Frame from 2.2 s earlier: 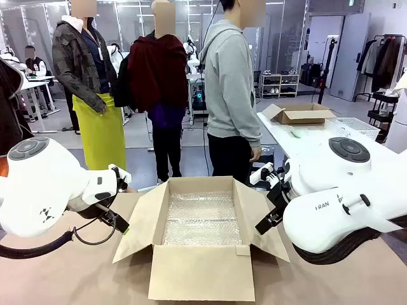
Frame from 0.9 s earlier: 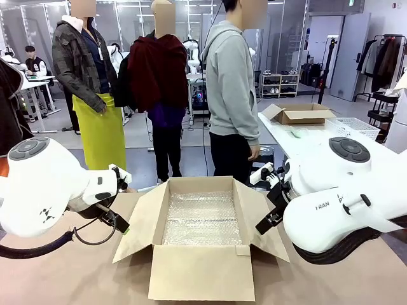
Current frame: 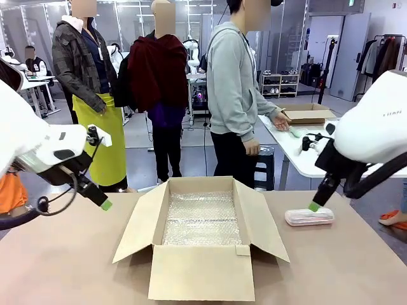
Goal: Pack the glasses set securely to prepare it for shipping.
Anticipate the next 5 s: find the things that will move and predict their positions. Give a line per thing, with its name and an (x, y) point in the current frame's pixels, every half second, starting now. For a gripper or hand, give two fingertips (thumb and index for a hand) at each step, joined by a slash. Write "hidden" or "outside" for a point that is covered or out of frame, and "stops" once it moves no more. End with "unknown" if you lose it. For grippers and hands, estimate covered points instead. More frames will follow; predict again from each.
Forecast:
clear pink glasses case: (310, 217) (310, 217) (310, 217) (310, 217) (310, 217) (310, 217) (310, 217) (310, 217) (310, 213) (308, 201) (306, 190)
clear green glasses case: (296, 132) hidden hidden hidden hidden hidden hidden (276, 100) hidden hidden (284, 117)
human hand on the left: (259, 151)/(254, 154) outside outside outside (319, 94)/(319, 100) (304, 97)/(306, 102) (289, 101)/(292, 105) (280, 109)/(283, 113) (282, 115)/(284, 121) (287, 112)/(290, 120) (288, 113)/(293, 121)
human hand on the right: (291, 120)/(288, 130) outside outside outside outside outside outside (274, 100)/(279, 104) (275, 105)/(280, 111) outside outside
robot's right gripper: (322, 192)/(312, 209) (331, 195)/(340, 213) (331, 196)/(341, 213) (330, 196)/(338, 213) (318, 200)/(326, 217) (313, 204)/(321, 220) (308, 212)/(316, 229) (308, 217)/(314, 229) (309, 218)/(313, 224) (306, 199)/(312, 210) (303, 191)/(310, 203)

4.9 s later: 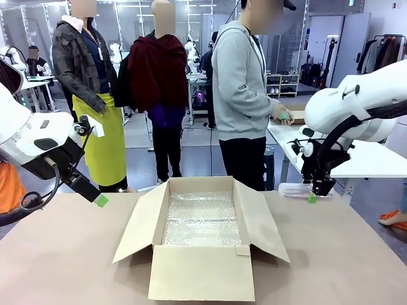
clear pink glasses case: (306, 190) (307, 191) (276, 187) (245, 183) (214, 179) (209, 191) (206, 202) (207, 207) stops
clear green glasses case: (284, 116) (284, 118) (277, 126) (270, 135) (263, 144) hidden hidden hidden hidden hidden hidden
human hand on the left: (288, 112)/(293, 121) (289, 113)/(293, 122) (282, 125)/(283, 134) (274, 137)/(273, 146) (267, 149)/(263, 158) outside outside outside outside outside outside
robot's right gripper: (303, 191)/(310, 202) (304, 192)/(311, 203) (297, 187)/(304, 199) (256, 168)/(261, 178) (215, 177)/(218, 187) (208, 192)/(209, 202) (208, 203)/(208, 213) (208, 203)/(209, 217) (208, 199)/(209, 215) stops

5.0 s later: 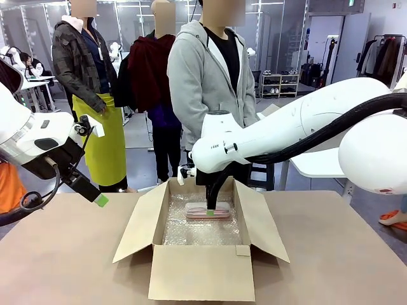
human hand on the right: outside (249, 157)/(242, 161) outside outside outside (253, 143)/(258, 153) stops
robot's right gripper: (209, 199)/(209, 214) (207, 193)/(207, 208) (211, 180)/(209, 196) (245, 174)/(238, 192) (307, 170)/(293, 189) (354, 181)/(333, 194) (357, 177)/(335, 190) stops

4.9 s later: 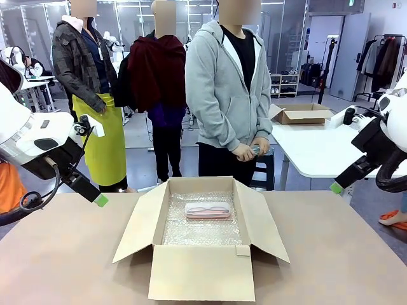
clear green glasses case: (256, 151) (256, 151) (256, 151) (255, 151) (254, 151) (255, 151) (252, 153) (244, 167) (277, 189) (306, 209) (314, 214)
human hand on the left: (254, 152)/(250, 159) (254, 152)/(250, 159) (254, 152)/(250, 159) (252, 152)/(249, 159) (252, 152)/(248, 161) (253, 152)/(249, 160) (250, 153)/(247, 160) (244, 163)/(241, 172) (276, 186)/(278, 194) (305, 203)/(309, 211) (305, 196)/(298, 204)
human hand on the right: (253, 144)/(259, 155) (253, 144)/(259, 155) (253, 144)/(259, 155) (252, 144)/(258, 155) (251, 145)/(258, 156) (252, 145)/(259, 156) (257, 146)/(262, 156) (264, 150)/(266, 156) (264, 144)/(266, 149) (263, 139)/(266, 144) outside

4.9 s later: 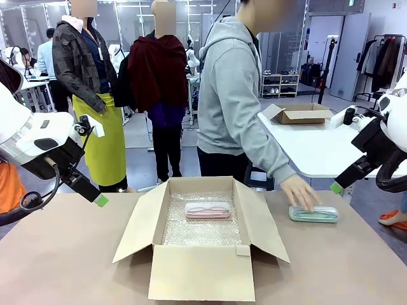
human hand on the left: (319, 202)/(312, 211) (252, 172)/(242, 178) (265, 165)/(258, 172) (282, 157)/(279, 165) (295, 151)/(297, 159) (288, 142)/(289, 149) (289, 136)/(287, 145) (308, 134)/(309, 141) (313, 134)/(315, 142) (313, 135)/(315, 144) (311, 141)/(310, 150)
human hand on the right: outside outside outside outside (284, 136)/(291, 138) (281, 133)/(288, 138) (275, 118)/(279, 123) (290, 113)/(295, 115) outside (310, 128)/(316, 128) (300, 121)/(306, 122)
robot's right gripper: (357, 177)/(335, 190) (357, 177)/(335, 190) (357, 173)/(336, 185) (354, 174)/(336, 182) (348, 174)/(334, 183) (333, 179)/(336, 192) (333, 181)/(344, 195) (332, 181)/(342, 196) (321, 192)/(330, 208) (317, 200)/(325, 216) (312, 208)/(321, 224)

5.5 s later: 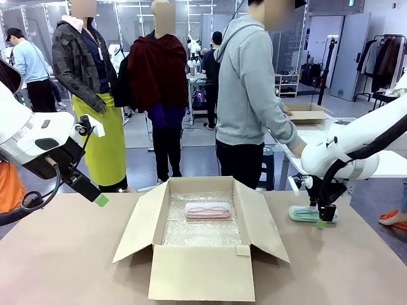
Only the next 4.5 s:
clear green glasses case: (314, 214) (316, 209) (318, 203) (321, 198) (321, 197) (315, 192) (284, 179) (237, 178) (210, 191) (204, 207)
shallow brown cardboard box: (298, 114) (298, 116) (299, 119) (301, 122) (302, 126) (302, 127) (305, 129) (307, 130) (307, 130) hidden
human hand on the left: (307, 150)/(304, 158) (311, 143)/(309, 151) (315, 133)/(316, 141) (319, 124)/(323, 132) (324, 108)/(330, 108) (322, 99)/(329, 96) outside outside outside outside
human hand on the right: (287, 113)/(293, 115) outside outside outside outside outside outside (308, 53)/(314, 51) outside outside
robot's right gripper: (312, 212)/(320, 227) (314, 215)/(317, 222) (314, 202)/(320, 213) (318, 194)/(325, 207) (318, 195)/(325, 207) (315, 192)/(322, 204) (280, 172)/(284, 184) (235, 174)/(236, 186) (208, 187)/(208, 200) (205, 203)/(204, 215)

